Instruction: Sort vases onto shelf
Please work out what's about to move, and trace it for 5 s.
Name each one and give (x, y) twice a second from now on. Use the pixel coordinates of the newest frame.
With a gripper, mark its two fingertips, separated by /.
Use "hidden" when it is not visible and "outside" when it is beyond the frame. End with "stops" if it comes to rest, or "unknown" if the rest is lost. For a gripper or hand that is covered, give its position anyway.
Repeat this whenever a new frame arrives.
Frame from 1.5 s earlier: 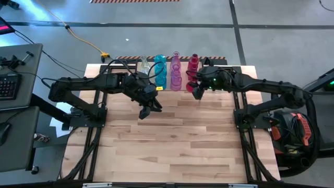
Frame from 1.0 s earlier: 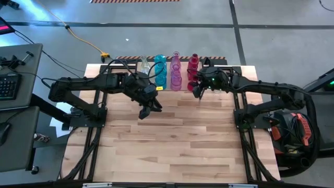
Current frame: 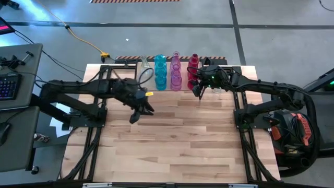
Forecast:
robot's right gripper: (189, 81)/(192, 77) (189, 81)/(192, 77) (188, 81)/(192, 76) (189, 79)/(193, 74) (193, 73)/(197, 68) (213, 71)/(219, 69) (222, 78)/(228, 78) (221, 81)/(227, 80) (221, 82)/(225, 81) (220, 83)/(225, 83) (222, 83)/(223, 83)

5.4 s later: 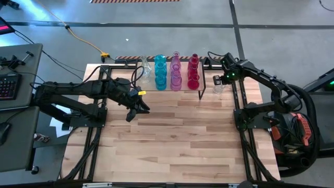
short clear glass vase: (219, 88) (224, 90) (222, 99) (209, 108) (187, 116) (179, 116) (174, 114) (173, 118) (173, 123) stops
robot's left gripper: (150, 110)/(150, 112) (150, 110)/(150, 112) (150, 110)/(150, 112) (150, 110)/(150, 112) (150, 110)/(150, 112) (150, 110)/(150, 112) (149, 111)/(149, 113) (144, 117)/(144, 120) stops
robot's right gripper: (223, 84)/(223, 84) (227, 88)/(227, 88) (227, 96)/(227, 96) (215, 104)/(215, 104) (194, 112)/(194, 112) (184, 111)/(184, 111) (175, 111)/(175, 111) (173, 116)/(173, 116) (173, 119)/(173, 119) stops

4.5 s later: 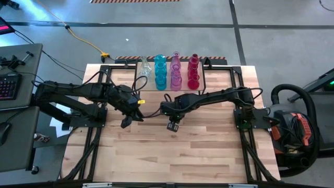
robot's left gripper: (144, 118)/(143, 121) (143, 118)/(143, 121) (143, 118)/(143, 121) (143, 118)/(143, 121) (145, 119)/(145, 121) (149, 119)/(148, 122) (150, 119)/(150, 121) (154, 118)/(153, 120) (159, 124)/(159, 126) (161, 127)/(161, 129) (166, 126)/(166, 128)
robot's right gripper: (173, 120)/(173, 119) (174, 120)/(174, 119) (174, 121)/(175, 119) (175, 119)/(176, 116) (186, 110)/(187, 107) (217, 86)/(219, 83) (217, 98)/(218, 95) (212, 111)/(212, 109) (210, 115)/(210, 113) stops

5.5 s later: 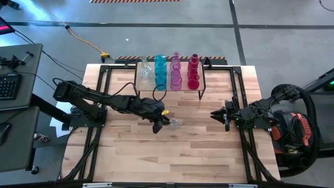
robot's left gripper: (170, 121)/(170, 123) (171, 121)/(171, 123) (171, 118)/(172, 123) (171, 120)/(173, 127) stops

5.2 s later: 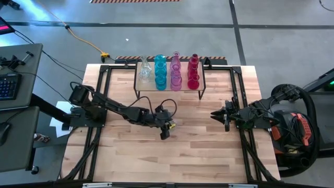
short clear glass vase: (171, 123) (162, 119) (148, 109) (143, 95) (144, 86) (144, 83) stops
robot's left gripper: (173, 121)/(174, 125) (164, 117)/(166, 121) (149, 105)/(151, 109) (143, 90)/(146, 94) (143, 80)/(146, 84) (143, 78)/(147, 81) (143, 77)/(147, 80) stops

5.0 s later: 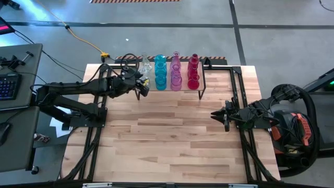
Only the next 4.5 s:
robot's left gripper: (144, 75)/(148, 79) (141, 72)/(146, 76) (133, 77)/(136, 82) (124, 75)/(129, 79) (131, 70)/(135, 74) (134, 69)/(137, 74) (137, 68)/(140, 73) (134, 66)/(137, 71) (126, 72)/(129, 76) (126, 80)/(129, 84)

